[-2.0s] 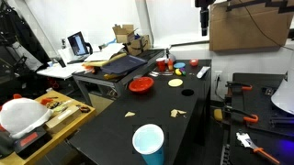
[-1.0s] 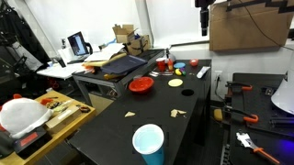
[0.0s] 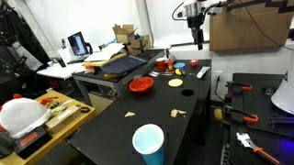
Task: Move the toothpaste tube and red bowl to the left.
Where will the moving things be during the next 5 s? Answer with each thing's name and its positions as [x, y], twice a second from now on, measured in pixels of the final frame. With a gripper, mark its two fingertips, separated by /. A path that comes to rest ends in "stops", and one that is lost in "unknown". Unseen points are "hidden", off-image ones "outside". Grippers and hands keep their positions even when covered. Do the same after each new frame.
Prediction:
gripper: [196, 45]/[200, 49] [194, 54]/[201, 58] [197, 61]/[203, 64] [196, 65]/[202, 68] [195, 65]/[202, 68] [194, 66]/[201, 69] [195, 68]/[203, 70] [196, 68]/[204, 70] stops

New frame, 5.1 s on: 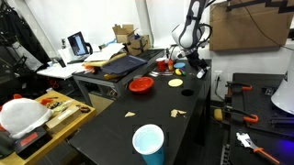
white toothpaste tube: [203, 72] [204, 72] [200, 70] [190, 65] [179, 65] [168, 65] [162, 68] [157, 71] [150, 80] [144, 91] [140, 101]
gripper: [198, 71]/[206, 72] [201, 72]/[204, 73] [199, 71]/[200, 71] [186, 65]/[187, 65] [174, 61]/[175, 62] [164, 64]/[164, 65] [158, 67]/[159, 68] [152, 70]/[152, 71] [144, 79]/[145, 80] [137, 90]/[138, 91] [135, 102]/[136, 103]

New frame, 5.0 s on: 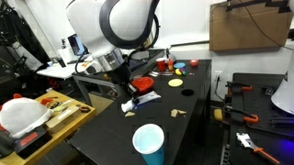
white toothpaste tube: [140, 101] [135, 112] [128, 122] [126, 140] [126, 144] [125, 148] stops
gripper: [135, 102]/[136, 103] [131, 114]/[133, 115] [122, 118]/[124, 119] [114, 124]/[121, 127] [107, 111]/[123, 119] [111, 92]/[123, 100] [123, 76]/[128, 85] [138, 67]/[139, 74] [142, 73]/[143, 79] [142, 80]/[142, 87] [143, 82]/[143, 89]

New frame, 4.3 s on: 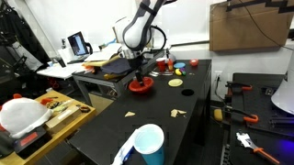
gripper: [142, 79]/[143, 86] [142, 81]/[142, 88] [143, 84]/[142, 90] [140, 86]/[138, 92] [140, 90]/[138, 96] [137, 91]/[135, 97] [133, 92]/[131, 98] [134, 95]/[132, 101] [137, 90]/[134, 96] [139, 80]/[135, 85] [143, 87]/[141, 92]

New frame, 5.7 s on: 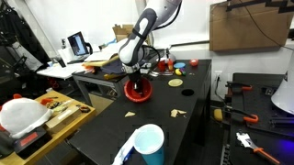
red bowl: [138, 89] [138, 94] [138, 98] [135, 100] [128, 106] [124, 116] [122, 120] [123, 120] [124, 121] [122, 123] [119, 126]
gripper: [143, 96]/[143, 96] [136, 101]/[136, 101] [134, 104]/[133, 104] [131, 107]/[131, 107] [130, 116]/[130, 116] [129, 127]/[129, 127] [127, 131]/[127, 131] [125, 131]/[125, 131] [120, 131]/[120, 131] [117, 132]/[117, 132] [113, 130]/[113, 130]

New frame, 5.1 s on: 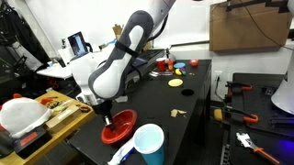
red bowl: [119, 127] [116, 129] [114, 129] [111, 131] [107, 132] stops
gripper: [113, 129]/[113, 129] [109, 127]/[109, 127] [105, 128]/[105, 128] [101, 132]/[101, 133] [97, 140]/[97, 140] [96, 133]/[96, 133] [108, 95]/[108, 95] [129, 68]/[129, 69] [148, 55]/[148, 55] [160, 51]/[160, 51] [172, 47]/[172, 47]

